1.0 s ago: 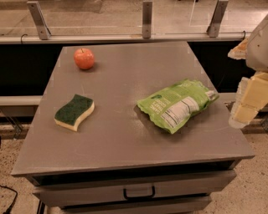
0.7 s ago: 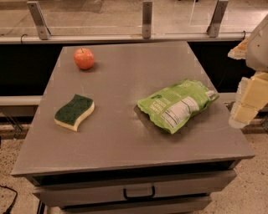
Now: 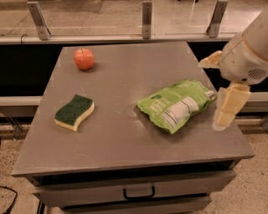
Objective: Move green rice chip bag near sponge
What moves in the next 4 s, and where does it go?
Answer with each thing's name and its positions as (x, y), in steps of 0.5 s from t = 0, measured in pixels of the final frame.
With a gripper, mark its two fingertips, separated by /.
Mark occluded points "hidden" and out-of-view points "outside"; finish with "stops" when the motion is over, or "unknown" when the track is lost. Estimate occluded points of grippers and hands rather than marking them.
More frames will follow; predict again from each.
green rice chip bag: (177, 105) (177, 105) (176, 104) (172, 101) (162, 96) (138, 93) (123, 92) (121, 97) (120, 104)
robot gripper: (199, 64)/(217, 129) (182, 73)/(204, 128) (174, 83)/(192, 122) (168, 90)/(180, 111) (157, 89)/(164, 98) (134, 85)/(140, 95) (120, 84)/(125, 94) (117, 82)/(125, 98) (114, 73)/(130, 108)

